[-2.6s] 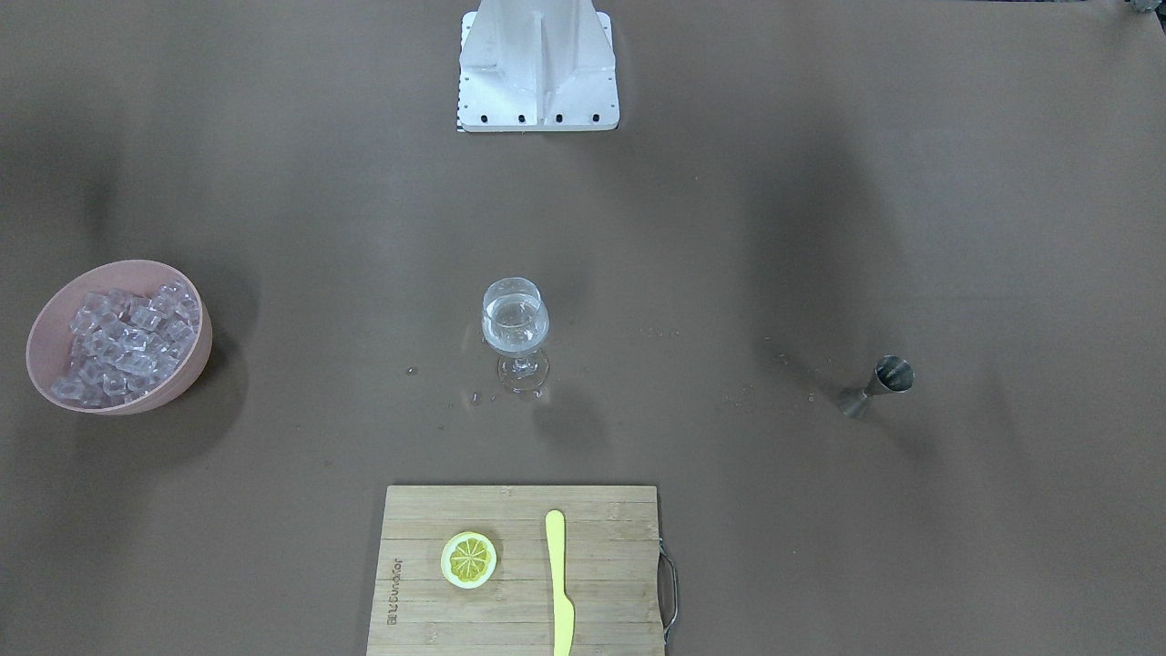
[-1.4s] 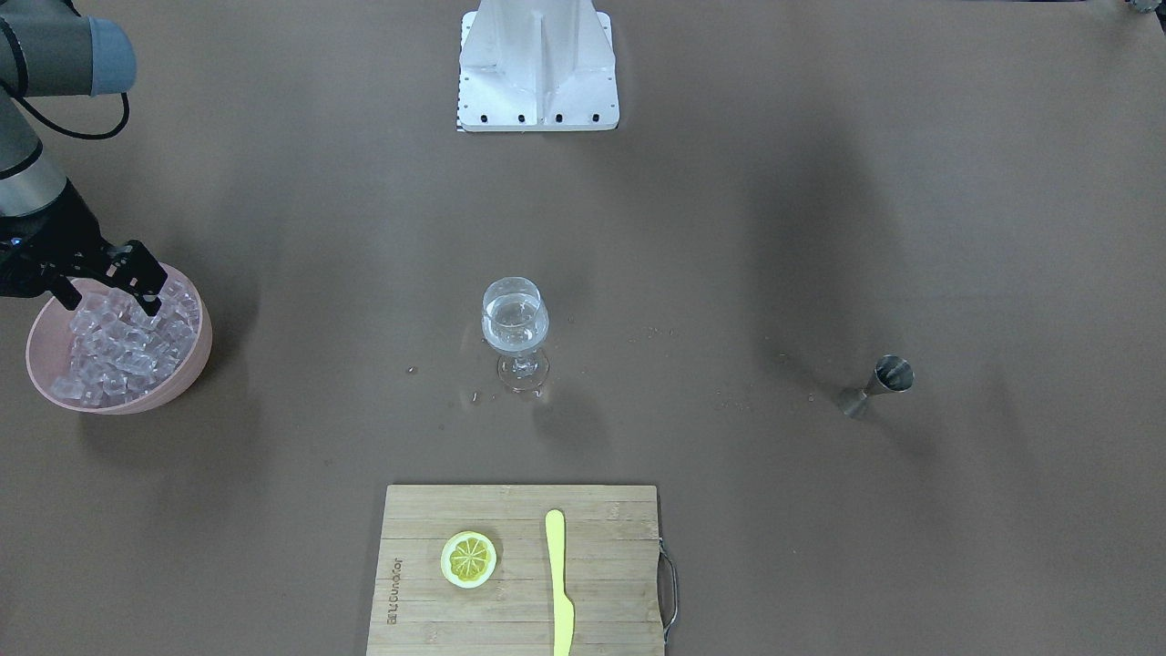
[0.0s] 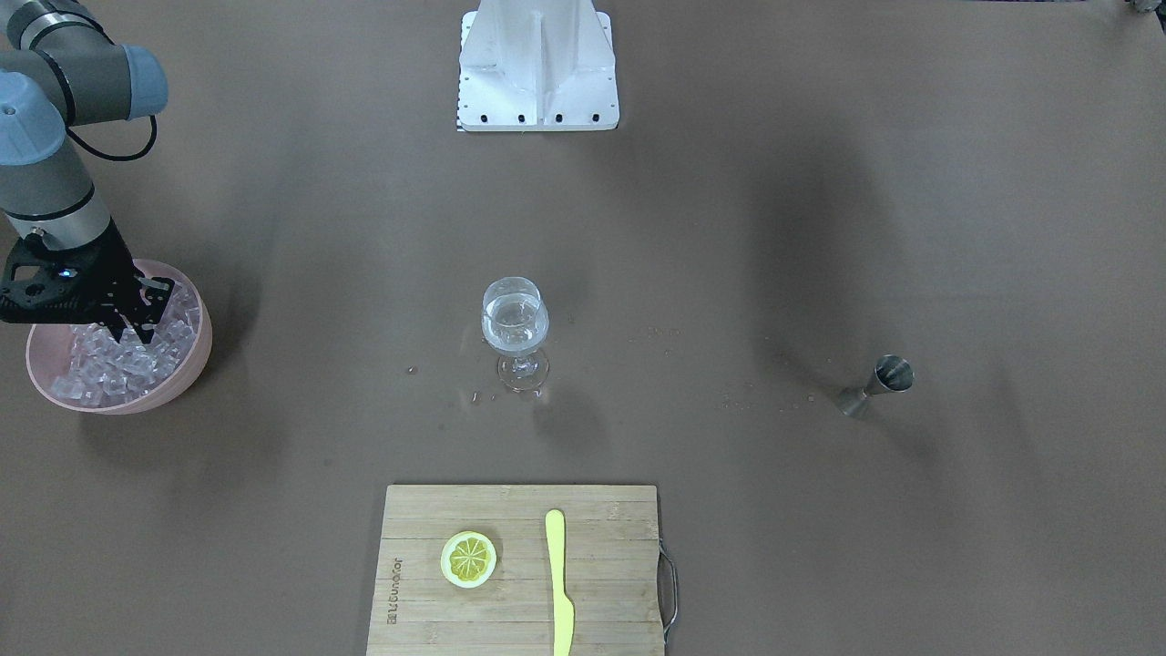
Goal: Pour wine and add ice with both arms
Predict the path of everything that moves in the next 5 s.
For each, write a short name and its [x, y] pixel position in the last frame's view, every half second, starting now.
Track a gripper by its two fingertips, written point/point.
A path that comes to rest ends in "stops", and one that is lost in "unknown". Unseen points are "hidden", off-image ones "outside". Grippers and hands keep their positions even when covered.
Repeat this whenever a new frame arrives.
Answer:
clear ice cube: [133, 339] [197, 325] [261, 311] [375, 295] [484, 283] [495, 296] [505, 309] [513, 321] stops
robot's right gripper: [151, 340]/[123, 340] [158, 325]/[136, 326] [262, 309]/[241, 314] [429, 291]/[409, 295] [504, 275]/[484, 278] [521, 272]/[500, 274] [524, 289]/[503, 291] [538, 290]/[485, 295] [533, 291]/[452, 299] [388, 328]/[304, 334] [157, 346]/[63, 358]

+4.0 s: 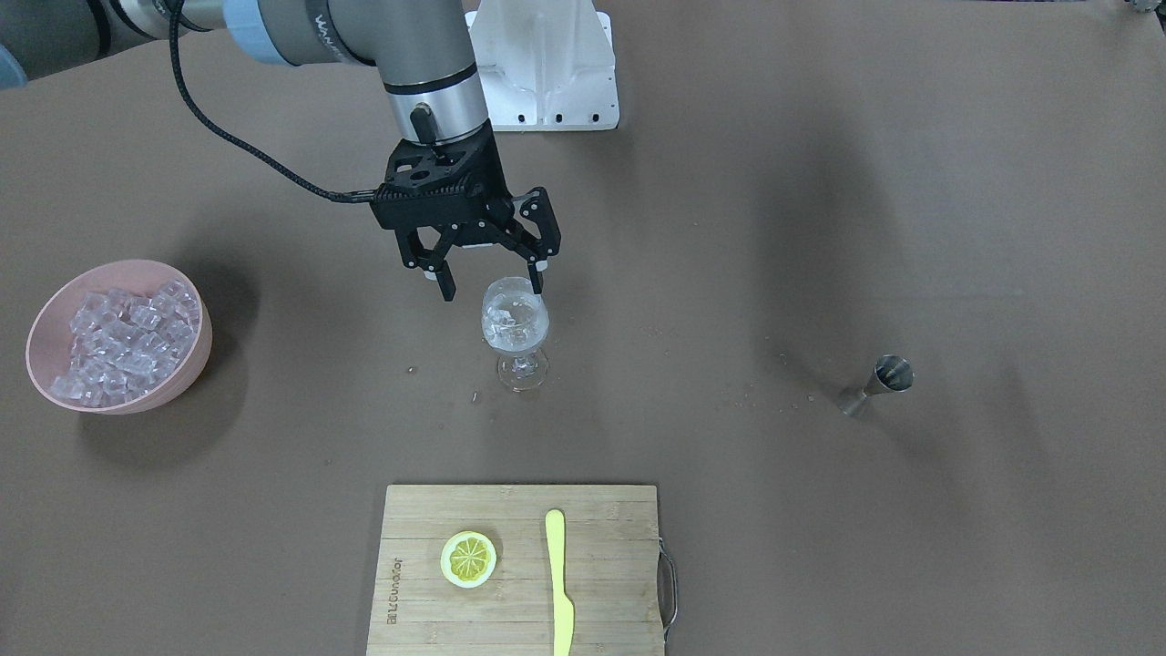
robot's right gripper: [535, 290]/[454, 298] [393, 328]/[309, 334] [162, 346]/[68, 358] outside outside outside outside outside stops

